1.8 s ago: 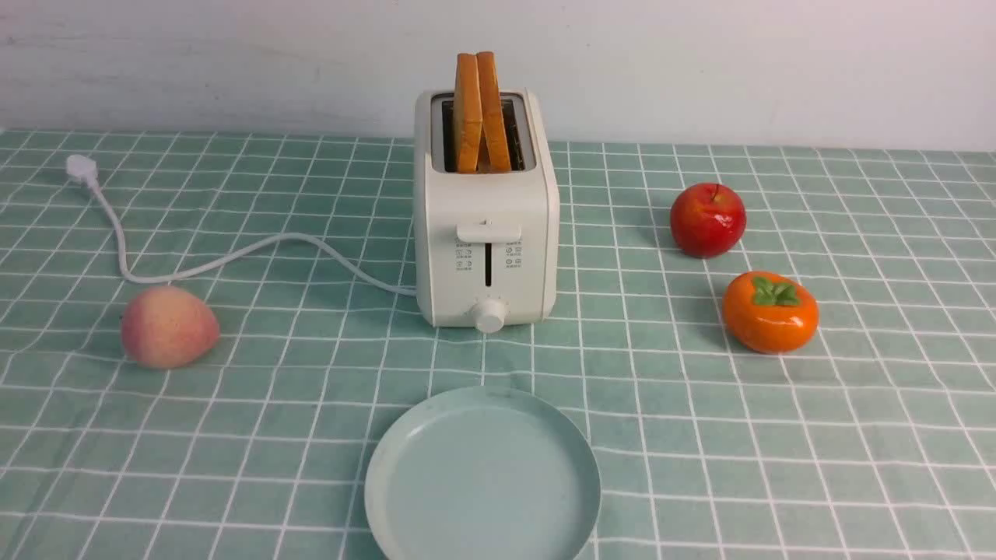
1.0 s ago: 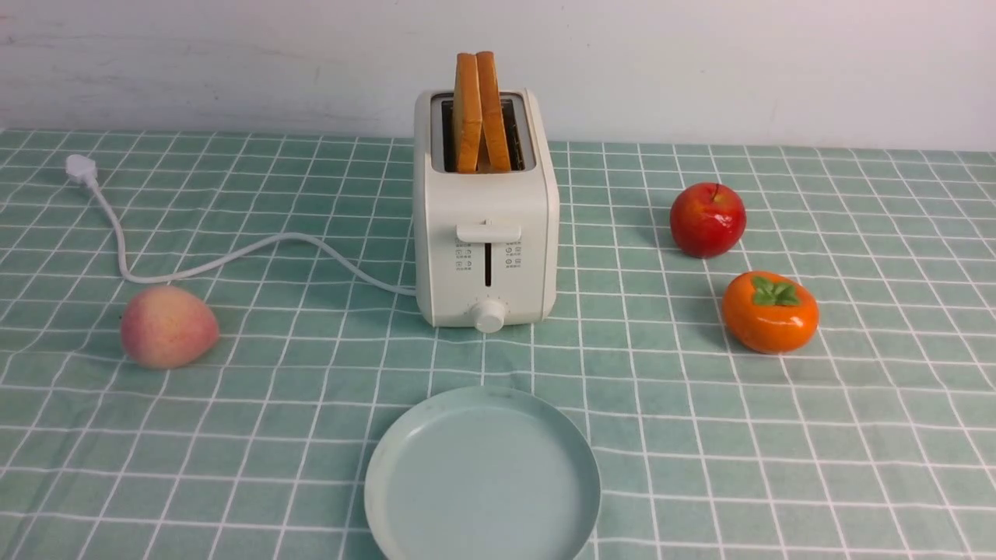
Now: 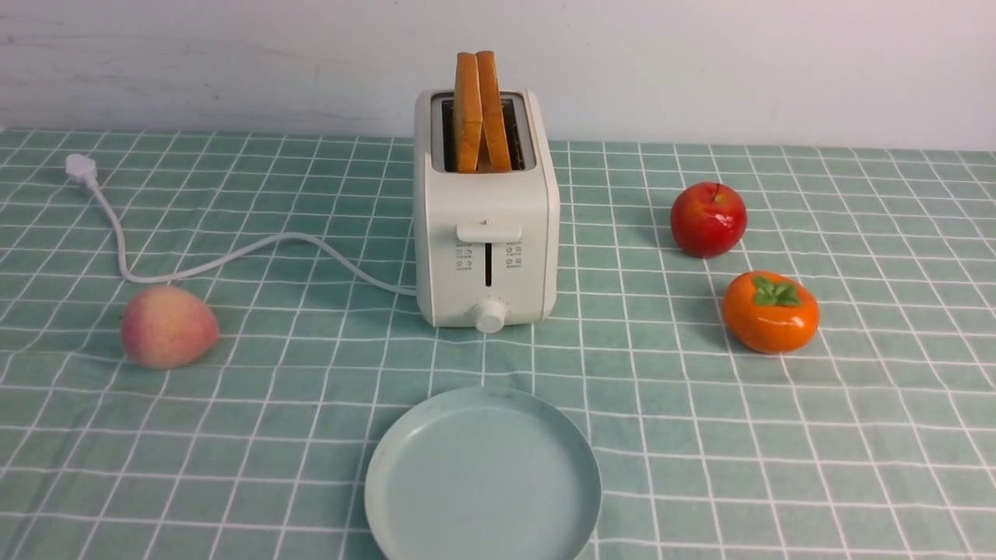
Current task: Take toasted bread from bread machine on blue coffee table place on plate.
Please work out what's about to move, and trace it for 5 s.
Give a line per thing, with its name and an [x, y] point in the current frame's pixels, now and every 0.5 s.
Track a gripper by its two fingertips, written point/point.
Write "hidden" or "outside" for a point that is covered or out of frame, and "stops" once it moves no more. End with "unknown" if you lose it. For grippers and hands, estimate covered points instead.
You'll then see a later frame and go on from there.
toast slice: [468, 121] [468, 121] [468, 121] [468, 121] [468, 121] [458, 116] [451, 66] [476, 73] [501, 279] [518, 453] [504, 464]
robot's left gripper: outside [200, 307]/[200, 307] [452, 75]/[452, 75] [469, 49]/[520, 40] [472, 54]/[527, 45] [468, 61]/[483, 60] outside outside [445, 354]/[453, 354] [493, 389]/[505, 387] [421, 422]/[470, 421]

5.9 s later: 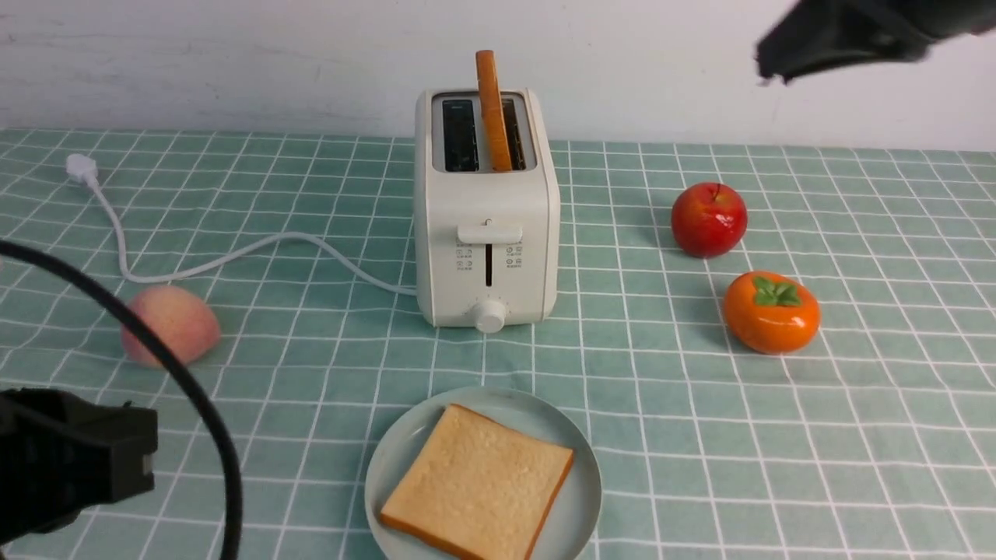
toast slice: [493, 120] [493, 120] [501, 117] [523, 214] [548, 336] [475, 439] [511, 453] [521, 462] [529, 470] stops
robot's left gripper: [195, 383]/[195, 383] [182, 440]/[182, 440] [182, 438]/[182, 438] [182, 438]/[182, 438] [180, 462]/[180, 462] [188, 466]/[188, 466] [190, 481]/[190, 481] [184, 507]/[184, 507] [194, 463]/[195, 463] [161, 488]/[162, 488] [80, 517]/[80, 517]
robot's right gripper: outside outside [498, 24]/[547, 20] outside [607, 183]/[618, 182] [513, 299]/[523, 302] [550, 315]/[591, 313] [807, 82]/[845, 76] outside outside outside

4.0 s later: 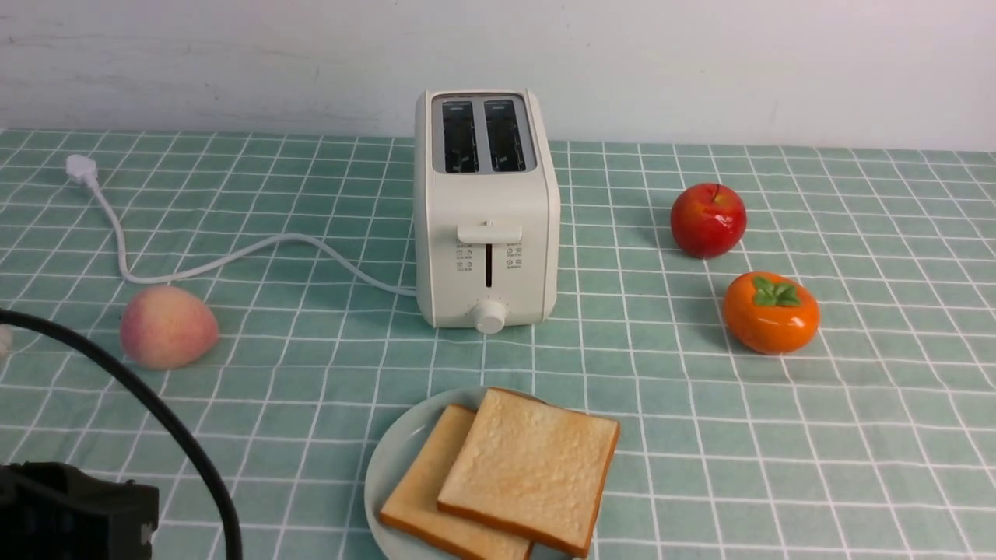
robot's left gripper: [194, 467]/[194, 467] [172, 481]/[172, 481] [80, 515]/[80, 516] [80, 520]/[81, 520] [84, 522]/[87, 522] [84, 554]/[88, 553] stops

